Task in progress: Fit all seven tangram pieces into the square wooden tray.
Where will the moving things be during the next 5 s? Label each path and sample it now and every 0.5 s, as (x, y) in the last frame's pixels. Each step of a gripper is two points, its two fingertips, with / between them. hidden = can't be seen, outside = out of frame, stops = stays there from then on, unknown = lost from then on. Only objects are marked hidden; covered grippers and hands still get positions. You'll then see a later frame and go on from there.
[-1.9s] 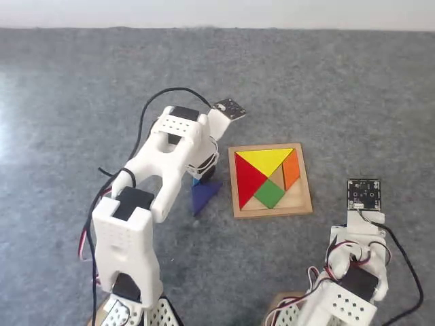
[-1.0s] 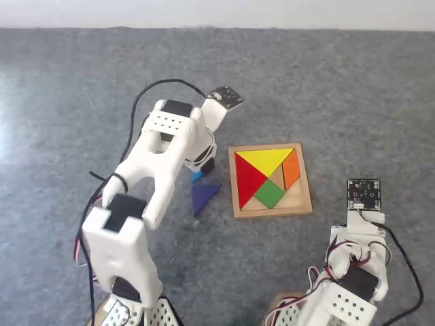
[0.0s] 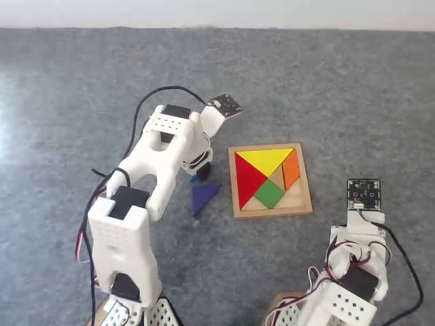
light blue triangle piece: (199, 170) (201, 175) (202, 180) (201, 177) (201, 177) (199, 178) (196, 179) hidden hidden hidden hidden
purple triangle piece: (203, 195) (205, 199) (207, 203) stops
left gripper: (190, 168)/(203, 181) (193, 170)/(203, 180) (195, 171)/(204, 179) (190, 163)/(201, 173) (190, 164)/(203, 176) (192, 170)/(202, 181) (193, 175)/(200, 187) (218, 188)/(223, 200) (243, 201)/(245, 213) (244, 201)/(247, 213) (242, 192)/(246, 205)

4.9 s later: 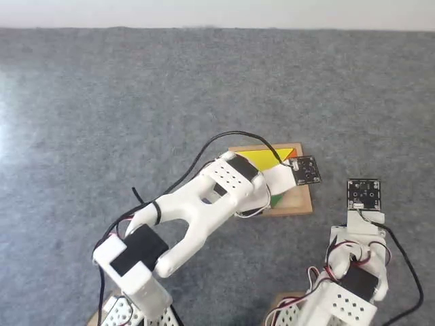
light blue triangle piece: hidden hidden hidden (249, 192) (250, 193) (253, 197) (254, 200) (255, 203) stops
left gripper: (242, 193)/(246, 205) (243, 189)/(248, 204) (240, 181)/(246, 194) (237, 173)/(243, 183) (239, 177)/(244, 185) (243, 184)/(247, 191) (243, 190)/(247, 197) (243, 195)/(247, 202) (234, 193)/(239, 201) (200, 176)/(207, 186) (195, 187)/(206, 200)

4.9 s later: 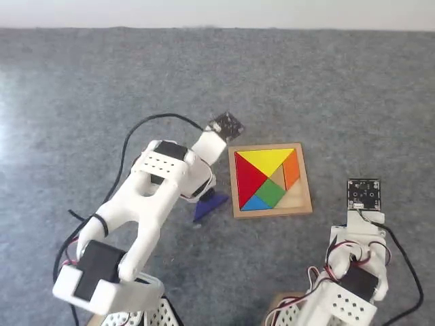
purple triangle piece: (207, 203) (202, 200) (197, 197) (197, 190) (201, 181) hidden hidden hidden hidden hidden hidden
left gripper: (195, 186)/(206, 199) (193, 189)/(207, 206) (191, 191)/(208, 214) (193, 186)/(209, 207) (198, 176)/(211, 192) (224, 175)/(236, 187) (264, 178)/(276, 190) (281, 184)/(293, 196) (280, 187)/(292, 199) (282, 190)/(295, 202) (286, 193)/(300, 205)
right gripper: (345, 224)/(355, 225) (345, 224)/(355, 225) (345, 224)/(355, 225) (345, 224)/(355, 225) (345, 224)/(355, 225) (355, 231)/(365, 233) (372, 243)/(381, 246) (379, 248)/(388, 251) stops

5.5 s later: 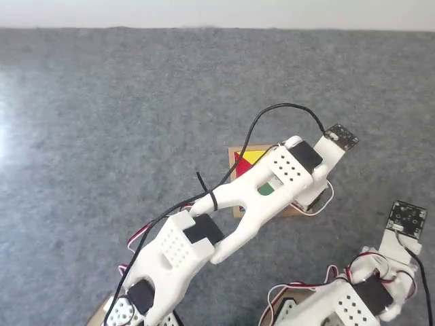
left gripper: (290, 195)/(306, 207) (293, 193)/(306, 204) (293, 198)/(302, 207) (286, 209)/(294, 218) (285, 194)/(294, 202) (259, 156)/(268, 164) (151, 162)/(163, 166) (147, 181)/(159, 183) (146, 186)/(157, 187) (145, 187)/(156, 189) (145, 192)/(156, 194)
right gripper: (379, 248)/(388, 251) (379, 248)/(388, 251) (379, 248)/(388, 251) (379, 248)/(388, 251) (379, 248)/(388, 251) (379, 247)/(388, 251) (325, 223)/(334, 221) (337, 222)/(346, 223) (341, 222)/(351, 224) stops

